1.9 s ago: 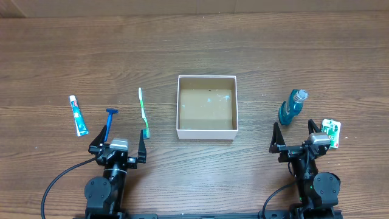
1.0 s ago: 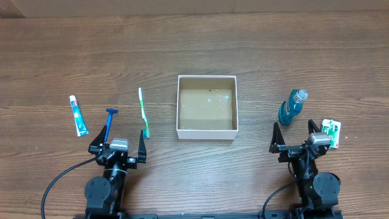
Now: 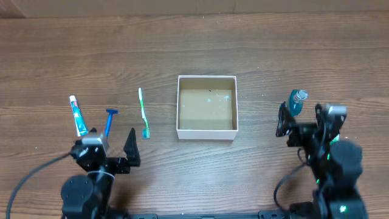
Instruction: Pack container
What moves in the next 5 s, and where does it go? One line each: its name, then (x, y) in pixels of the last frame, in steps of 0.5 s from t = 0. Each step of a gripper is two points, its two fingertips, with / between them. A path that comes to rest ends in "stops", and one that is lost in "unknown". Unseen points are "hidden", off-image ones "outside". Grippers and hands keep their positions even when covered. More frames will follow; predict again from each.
blue mouthwash bottle: (292, 107) (292, 107) (292, 107) (292, 107) (292, 107) (288, 100) (239, 91) (203, 91) (200, 91) stops
robot's left gripper: (97, 130)/(133, 130) (103, 124)/(137, 121) stops
robot's right gripper: (282, 105)/(316, 106) (282, 91)/(315, 97) (288, 96)/(317, 104) (288, 101)/(304, 104) (288, 104)/(301, 106) (290, 103)/(300, 106) (229, 84)/(241, 82) (201, 91)/(211, 91) (195, 92)/(213, 92) (194, 88)/(214, 86) (321, 59)/(355, 83)

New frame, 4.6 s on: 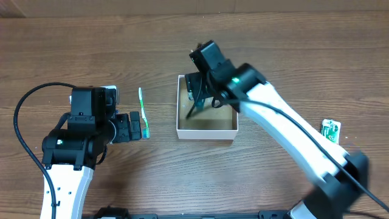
green and white packet: (330, 134) (330, 134) (330, 134) (329, 134) (327, 133) (324, 132) (300, 84) (230, 98) (222, 97) stops
robot's right gripper: (190, 84)/(213, 79) (348, 70)/(376, 99) (319, 122)/(343, 140) (312, 127)/(335, 144) (317, 129)/(332, 140) (318, 129)/(329, 137) (292, 73)/(306, 78) (223, 95)/(237, 92) (215, 94)/(228, 93) (216, 93)/(230, 92) (216, 96)/(229, 96)

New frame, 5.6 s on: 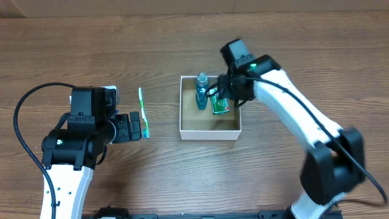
green toothbrush: (143, 113) (143, 113) (143, 113) (143, 113) (143, 113) (143, 113) (145, 102) (147, 91) (168, 101) (189, 111) (208, 121)
robot's left gripper: (104, 125)/(138, 122) (104, 127)/(138, 124) (114, 117)/(148, 109) (131, 113)/(158, 106) (131, 117)/(158, 111) (139, 117)/(150, 115) (143, 116)/(145, 116) (148, 86)/(149, 85) (210, 99)/(211, 100) (209, 108)/(210, 109) (207, 118)/(208, 119)
robot's right gripper: (221, 93)/(238, 93) (293, 72)/(328, 84) (298, 121)/(328, 137) stops

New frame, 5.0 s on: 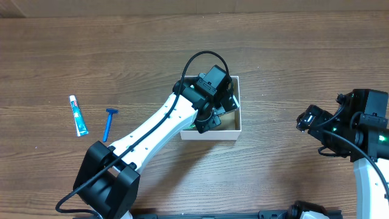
blue razor: (109, 124) hidden (109, 124) (115, 119) (126, 110) (137, 101) (167, 106) (206, 120) (200, 119) stops
robot's left gripper: (207, 118)/(208, 119) (195, 107)/(207, 124) (72, 105)/(108, 98) (95, 124)/(123, 118) (109, 123)/(116, 122) (114, 125)/(115, 124) (207, 100)/(207, 101) (211, 116)/(212, 118) (190, 98)/(205, 114) (56, 108)/(86, 96) (59, 121)/(85, 108)

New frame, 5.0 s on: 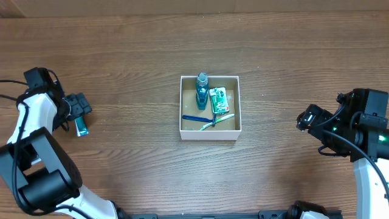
toothpaste tube: (78, 116) (78, 116) (78, 116) (79, 116) hidden (211, 116) (213, 122) (216, 128) stops
robot's left gripper: (60, 121)/(85, 108) (65, 120)/(90, 108) (75, 118)/(83, 114) (80, 117)/(81, 117) (154, 73)/(155, 74) (215, 110)/(215, 111) (204, 112)/(213, 125) (100, 70)/(138, 71) (81, 78)/(117, 71) (84, 133)/(120, 126) (91, 150)/(124, 141)
robot's right gripper: (299, 119)/(327, 136) (299, 119)/(327, 136) (299, 119)/(327, 136) (299, 119)/(327, 136) (299, 119)/(327, 136) (299, 119)/(327, 136) (299, 119)/(327, 136) (272, 93)/(301, 101) (265, 83)/(295, 87) (278, 120)/(308, 124) (279, 124)/(310, 129)

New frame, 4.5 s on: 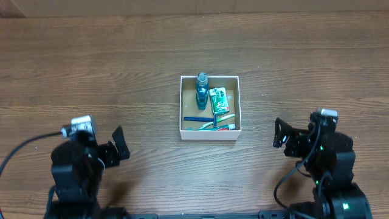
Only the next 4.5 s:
robot's left gripper: (84, 133)/(120, 126) (91, 150)/(124, 141) (91, 150)/(124, 141) (91, 150)/(124, 141) (91, 150)/(124, 141) (91, 153)/(124, 145) (88, 127)/(123, 124) (96, 130)/(128, 127) stops
robot's right gripper: (278, 120)/(308, 124) (279, 124)/(310, 129) (274, 129)/(305, 125) (274, 125)/(305, 122) stops

